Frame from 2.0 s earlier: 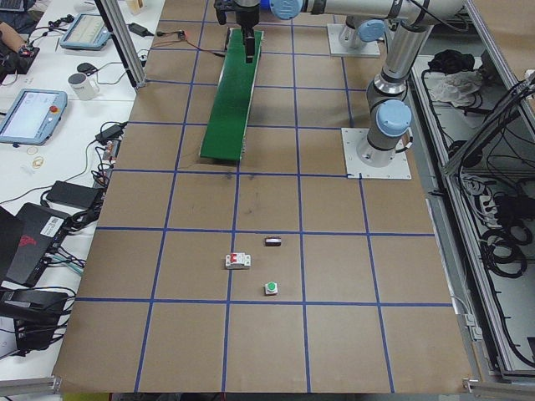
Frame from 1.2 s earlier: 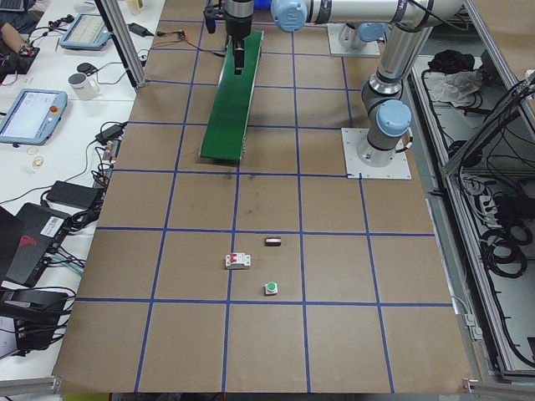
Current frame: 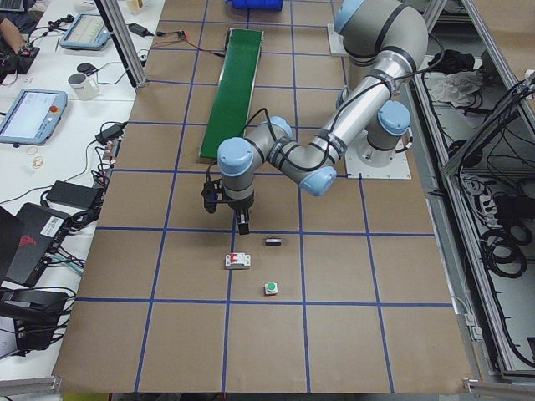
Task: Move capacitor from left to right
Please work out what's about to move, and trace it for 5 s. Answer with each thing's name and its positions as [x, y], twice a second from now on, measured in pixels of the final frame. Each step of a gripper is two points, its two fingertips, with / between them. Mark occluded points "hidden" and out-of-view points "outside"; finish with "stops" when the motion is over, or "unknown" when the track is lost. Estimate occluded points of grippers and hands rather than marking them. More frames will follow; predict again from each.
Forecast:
dark cylindrical capacitor: [273, 241] [273, 241] [273, 241] [273, 241] [273, 241] [269, 234] [256, 209] [243, 184] [228, 158] [214, 133] [214, 130]
robot's left gripper: [245, 230]/[243, 205] [254, 245]/[251, 221] [262, 251]/[259, 227] [268, 252]/[266, 228] [275, 250]/[275, 236] [278, 244]/[278, 235] [271, 226]/[271, 217] [240, 169]/[241, 161] [234, 136]/[234, 129] [218, 136]/[219, 129] [215, 133]/[217, 126]

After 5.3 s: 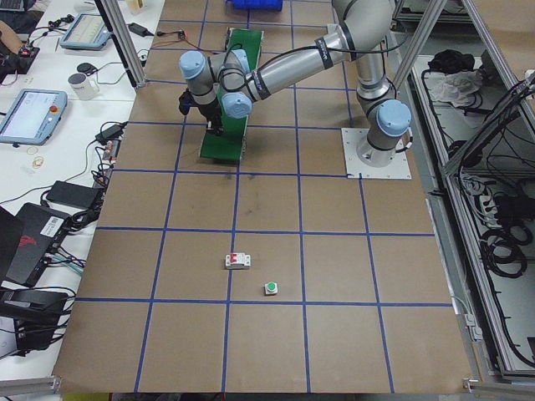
dark cylindrical capacitor: [215, 130] [217, 126] [220, 122] [222, 116] [224, 108] [226, 100] [227, 93] [229, 86] [230, 80] [232, 73] [234, 66]
robot's left gripper: [220, 135]/[222, 129] [225, 137]/[226, 131] [221, 126]/[224, 108] [240, 101]/[242, 83] [252, 74]/[253, 56] [250, 66]/[251, 48] stops
robot's right gripper: outside outside outside [257, 15]/[254, 4] [249, 34]/[248, 23] [244, 37]/[243, 26] [242, 39]/[241, 29] [241, 39]/[239, 28] [238, 40]/[238, 33] stops

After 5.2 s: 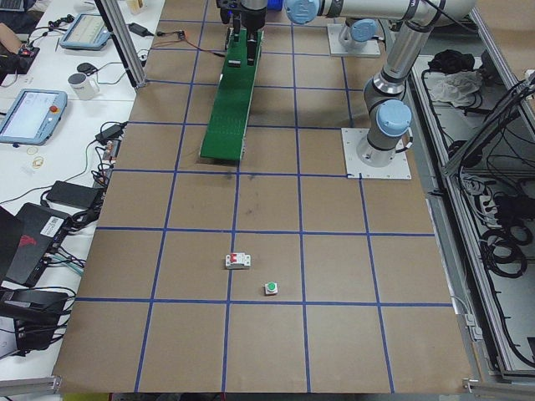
dark cylindrical capacitor: [234, 63] [235, 58] [237, 52] [238, 45] [236, 33] hidden hidden hidden hidden hidden hidden
robot's right gripper: [236, 42]/[236, 36] [234, 42]/[236, 37] [234, 45]/[236, 40] [236, 47]/[238, 42] [238, 43]/[239, 40] [232, 10]/[232, 6] outside outside outside outside outside

